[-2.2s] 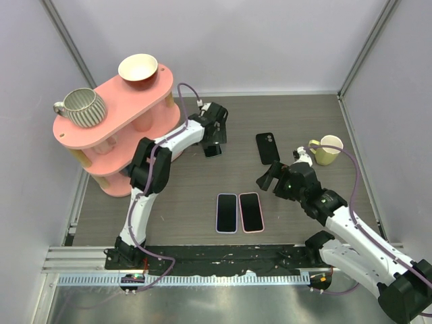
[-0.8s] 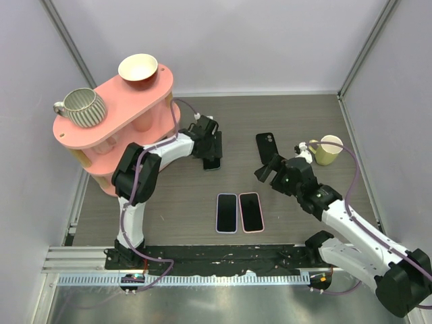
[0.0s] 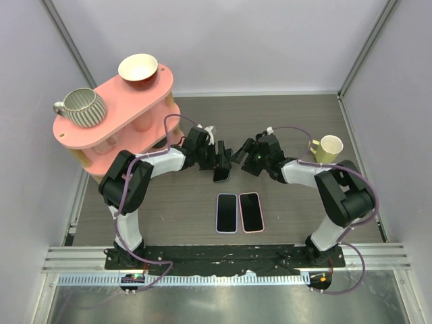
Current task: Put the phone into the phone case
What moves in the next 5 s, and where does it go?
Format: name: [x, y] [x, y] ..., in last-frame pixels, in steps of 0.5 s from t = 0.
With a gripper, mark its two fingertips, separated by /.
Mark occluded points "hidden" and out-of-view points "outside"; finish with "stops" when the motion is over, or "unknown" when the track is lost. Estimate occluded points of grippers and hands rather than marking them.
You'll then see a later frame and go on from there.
black smartphone: [222, 165] [224, 167] [229, 162] [248, 146] [267, 137] [266, 145] [258, 155] [252, 163] stops
black phone case: [268, 148] [268, 148] [268, 148] [268, 148] [268, 149] [269, 150] [261, 158] [254, 166] stops
robot's left gripper: [216, 168]/[230, 167] [219, 170]/[232, 168] [218, 169]/[233, 167] [215, 158]/[233, 157] [194, 151]/[214, 154] [194, 153]/[213, 157] [195, 156]/[212, 159] [204, 154]/[219, 156] [220, 158]/[234, 159] [225, 159]/[237, 159] [230, 164]/[239, 163]
robot's right gripper: [231, 159]/[242, 167] [227, 158]/[233, 163] [228, 158]/[230, 158] [256, 136]/[257, 137] [273, 127]/[275, 128] [266, 138]/[268, 138] [258, 147]/[260, 147] [253, 155]/[254, 156] [254, 156]/[255, 157] stops

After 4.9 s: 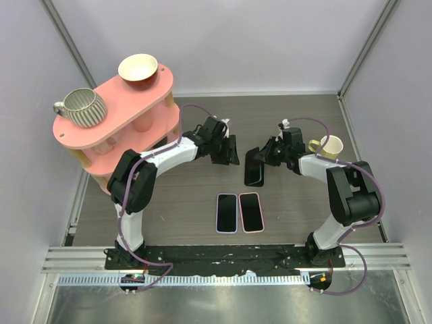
robot's left gripper: [229, 163]/[239, 163] [238, 171]/[242, 170] [241, 171]/[244, 170] [241, 170]/[244, 169] [243, 169]/[246, 168] [244, 169]/[247, 168] [245, 169]/[249, 168] [245, 170]/[249, 169] [246, 170]/[252, 169] [247, 173]/[251, 173] [246, 174]/[249, 174]
robot's right gripper: [255, 158]/[257, 159] [255, 159]/[257, 159] [255, 159]/[264, 164] [262, 159]/[272, 163] [274, 167]/[275, 168] [265, 170]/[266, 171] [268, 167]/[270, 167] [265, 171]/[266, 171] [265, 171]/[267, 172] [269, 162]/[278, 166] [256, 167]/[268, 172]

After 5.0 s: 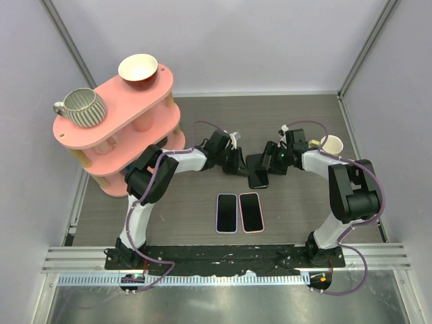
black smartphone: [257, 171] [254, 169] [253, 168] [254, 164] [252, 152] [249, 152] [247, 152] [246, 156] [247, 157] [250, 158] [249, 160]
black phone case: [257, 171] [254, 169] [253, 169] [254, 164] [252, 152] [249, 152] [247, 152] [246, 156] [247, 157] [250, 158] [249, 160]
robot's left gripper: [246, 174]/[249, 174] [244, 175]/[247, 174] [245, 175]/[248, 174] [241, 173]/[247, 171] [235, 156]/[243, 153] [246, 159]/[249, 157] [248, 161]/[248, 160] [247, 164]/[247, 164] [248, 165]/[248, 165] [249, 167]/[249, 166] [248, 169]/[249, 169]
robot's right gripper: [256, 167]/[267, 172] [252, 161]/[260, 167] [251, 168]/[256, 172] [255, 167]/[257, 168] [253, 153]/[254, 154] [248, 151]/[249, 152] [248, 149]/[249, 153] [253, 138]/[252, 141] [253, 140]/[253, 141] [254, 142]/[254, 143] [255, 146]/[256, 146]

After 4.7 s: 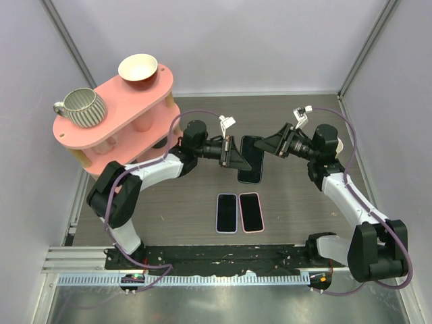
black smartphone: [251, 159] [248, 161] [240, 149] [237, 152] [222, 167] [209, 185] [201, 205] [202, 209] [201, 209] [198, 210] [198, 210]
black phone case: [251, 159] [248, 161] [240, 149] [237, 152] [222, 167] [209, 185] [201, 205] [202, 209] [201, 209] [198, 210] [198, 210]
robot's left gripper: [250, 167]/[250, 167] [246, 168]/[247, 169] [240, 158]/[242, 158] [239, 158]/[241, 157] [236, 160]/[238, 160] [202, 197]/[205, 197] [201, 214]/[203, 214] [199, 215]/[202, 214] [196, 215]/[202, 214] [185, 207]/[201, 205] [181, 155]/[202, 157]
robot's right gripper: [255, 144]/[257, 145] [254, 149]/[256, 149] [253, 164]/[252, 165] [246, 168]/[246, 169] [247, 167]/[247, 169] [257, 152]/[268, 154] [258, 159]/[271, 164] [257, 163]/[270, 168] [258, 163]/[270, 168] [259, 165]/[272, 171] [252, 158]/[269, 162]

